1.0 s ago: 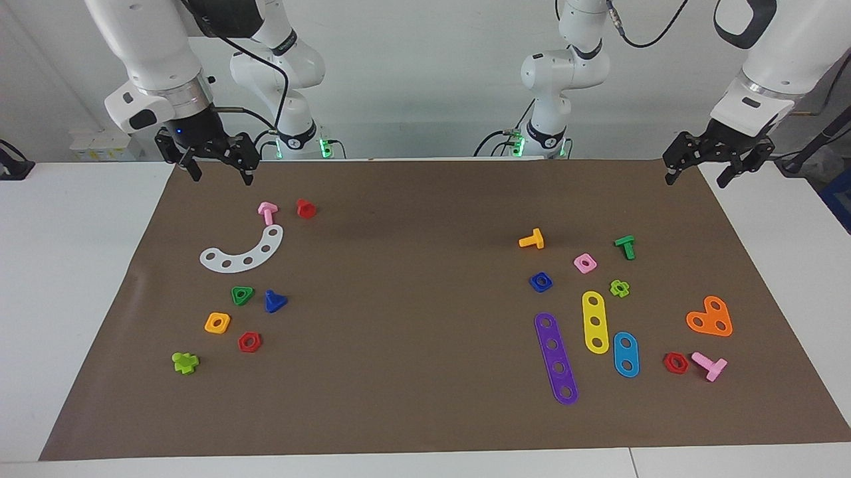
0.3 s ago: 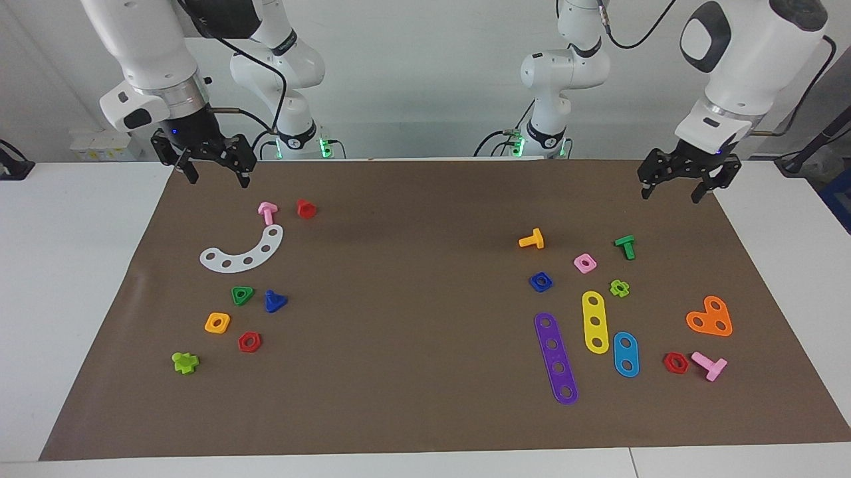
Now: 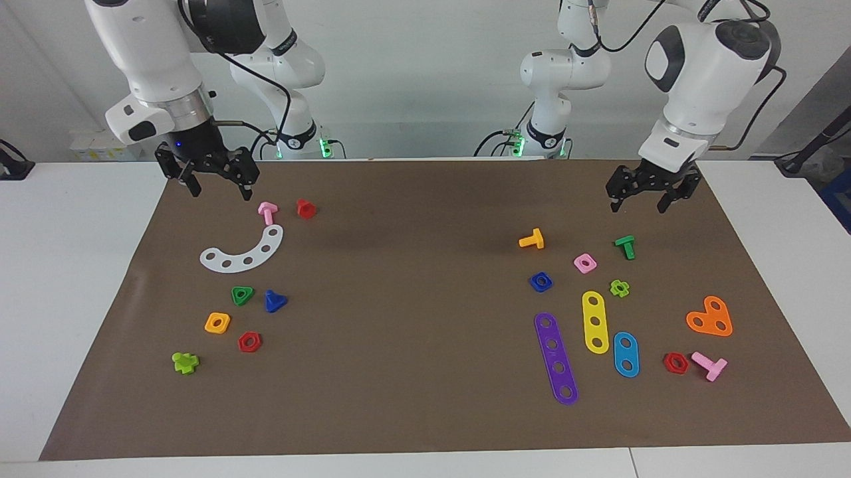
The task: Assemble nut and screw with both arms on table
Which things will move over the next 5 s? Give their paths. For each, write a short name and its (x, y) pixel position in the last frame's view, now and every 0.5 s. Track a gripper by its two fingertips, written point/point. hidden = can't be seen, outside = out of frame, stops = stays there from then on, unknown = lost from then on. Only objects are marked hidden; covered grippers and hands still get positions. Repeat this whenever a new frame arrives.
blue triangular-head screw: (275, 301) (275, 301) (275, 301) (275, 301) (275, 301) (275, 301) (289, 303) (349, 295) (409, 282) (428, 275) (429, 274)
blue square nut: (541, 281) (541, 281) (541, 281) (541, 281) (541, 281) (541, 281) (541, 281) (541, 281) (542, 282) (541, 285) (501, 282)
robot's left gripper: (618, 209)/(661, 209) (566, 258)/(600, 247) (538, 290)/(563, 277) (530, 295)/(553, 283) (531, 297)/(556, 284) (533, 294)/(558, 281) (534, 291)/(555, 279) (534, 289)/(552, 279) (535, 288)/(549, 281) (536, 292)/(551, 285) (493, 287)/(509, 282)
robot's right gripper: (198, 193)/(246, 197) (223, 256)/(263, 259) (244, 291)/(279, 293) (254, 297)/(285, 297) (258, 304)/(285, 303) (267, 305)/(277, 305) (275, 306)/(283, 306) (347, 297)/(354, 297) (404, 285)/(411, 286) (424, 276)/(433, 278) (380, 276)/(415, 285)

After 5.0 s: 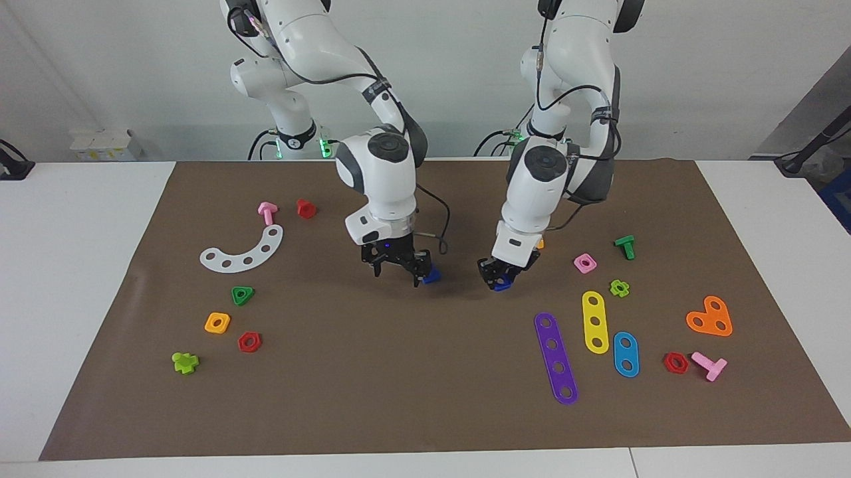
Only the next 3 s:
blue square nut: (500, 281) (447, 263) (430, 263) stops
robot's left gripper: (492, 287)/(508, 282) (436, 267)/(453, 263) (421, 266)/(438, 262) (419, 269)/(437, 265) (424, 277)/(458, 269) (505, 285)/(542, 279) (600, 249)/(639, 248)
robot's right gripper: (379, 276)/(414, 285) (305, 261)/(343, 272) (233, 237)/(274, 245) (206, 212)/(251, 217) (188, 183)/(236, 186) (195, 181)/(244, 182) (197, 180)/(246, 181)

